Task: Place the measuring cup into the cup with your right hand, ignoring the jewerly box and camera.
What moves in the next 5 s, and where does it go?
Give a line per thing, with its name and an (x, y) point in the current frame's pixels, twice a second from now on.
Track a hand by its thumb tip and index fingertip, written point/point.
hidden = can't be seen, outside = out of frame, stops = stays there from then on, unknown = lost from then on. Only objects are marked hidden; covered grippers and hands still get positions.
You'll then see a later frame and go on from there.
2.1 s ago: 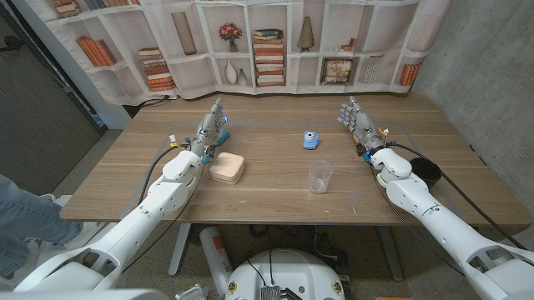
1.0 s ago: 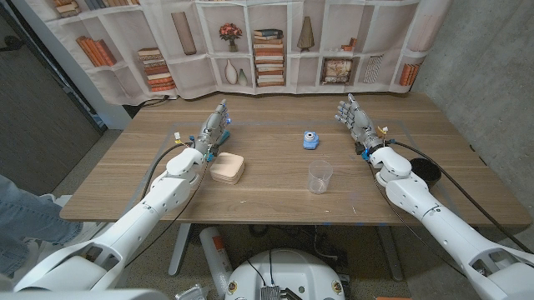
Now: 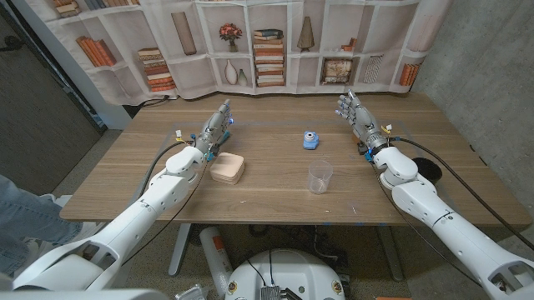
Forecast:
left robot hand: (224, 107)/(229, 100) (224, 107)/(229, 99) (225, 106)/(231, 97) (227, 105)/(233, 97) (229, 105)/(234, 97) (229, 105)/(235, 97) (229, 105)/(235, 96) (229, 103)/(236, 95) (232, 103)/(238, 94) (234, 103)/(241, 94) (238, 102)/(244, 94)
right robot hand: (351, 103)/(349, 91) (350, 103)/(349, 89) (354, 104)/(353, 90) (357, 105)/(355, 93) (360, 108)/(358, 96) (362, 110)/(360, 98) (363, 112)/(362, 100) (364, 115)/(364, 103) (366, 121)/(366, 108) (366, 127)/(368, 113) (366, 133)/(370, 120)

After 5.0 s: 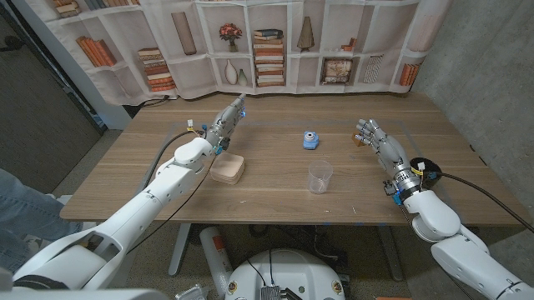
right robot hand: (366, 133)/(370, 120) (364, 138)/(371, 124) (360, 144)/(370, 130) (355, 148)/(366, 133) (355, 150)/(359, 135) (352, 153)/(359, 133) (349, 155)/(360, 132) (342, 162)/(361, 133) (338, 166)/(360, 136) (335, 170)/(358, 138) (331, 173)/(355, 141)

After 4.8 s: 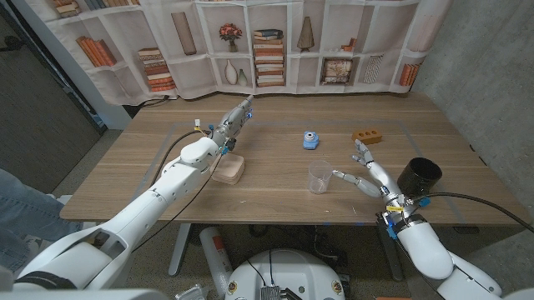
right robot hand: (333, 172)/(357, 140) (328, 175)/(352, 143) (324, 177)/(347, 145) (321, 179)/(344, 147) (318, 182)/(342, 148) (315, 184)/(338, 150) (312, 185)/(335, 151) (309, 185)/(332, 152) (307, 185)/(330, 152) (306, 184)/(328, 152) (305, 183)/(325, 152)

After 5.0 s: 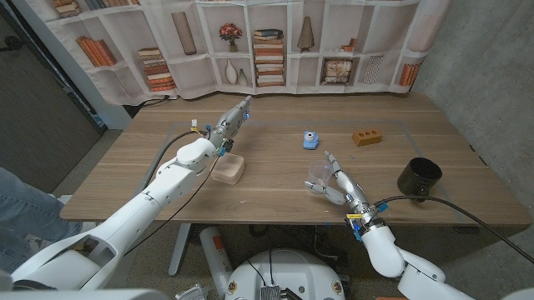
clear plastic measuring cup: (320, 178) (319, 178) (316, 175) (317, 173) (318, 171) (320, 169) (322, 166) (325, 163) (326, 159) (326, 155) (327, 151)
right robot hand: (305, 183)/(325, 152) (304, 181)/(323, 152) (306, 178)/(322, 153) (309, 175)/(323, 152) (311, 172)/(324, 150) (313, 169)/(322, 149) (315, 166)/(324, 146) (317, 162)/(327, 144) (318, 158)/(328, 140) (318, 154)/(328, 136) (319, 149)/(329, 132)

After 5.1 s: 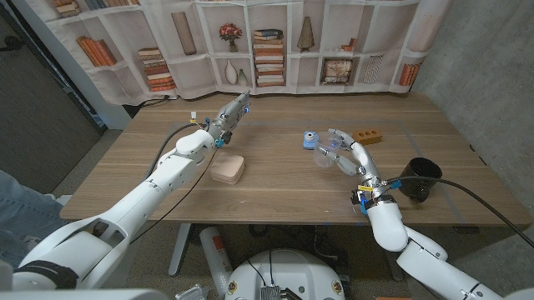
clear plastic measuring cup: (327, 150) (329, 148) (333, 144) (337, 140) (343, 136) (349, 132) (355, 129) (361, 128) (368, 127) (375, 127) (384, 128)
right robot hand: (319, 148)/(329, 131) (322, 147)/(330, 127) (327, 143)/(334, 124) (332, 139)/(338, 120) (338, 134)/(345, 116) (345, 130)/(352, 112) (352, 126)/(358, 108) (358, 125)/(365, 107) (365, 124)/(373, 107) (372, 124)/(381, 107) (381, 125)/(391, 108)

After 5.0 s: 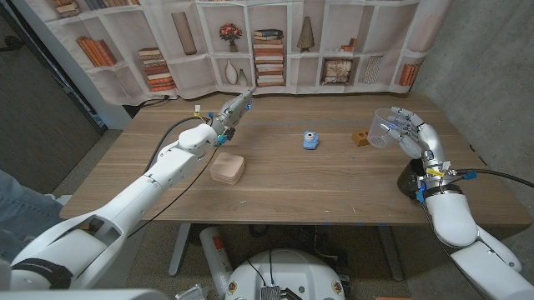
clear plastic measuring cup: (384, 128) (392, 128) (400, 130) (408, 131) (415, 132) (419, 134) (425, 137) (430, 143) (434, 147) (437, 148) (436, 152)
right robot hand: (381, 125)/(391, 108) (390, 125)/(401, 109) (398, 126)/(410, 110) (405, 127)/(419, 111) (413, 128)/(427, 113) (416, 130)/(432, 115) (421, 134)/(437, 119) (427, 139)/(444, 125) (432, 143)/(450, 129) (435, 144)/(453, 131) (434, 148)/(452, 135)

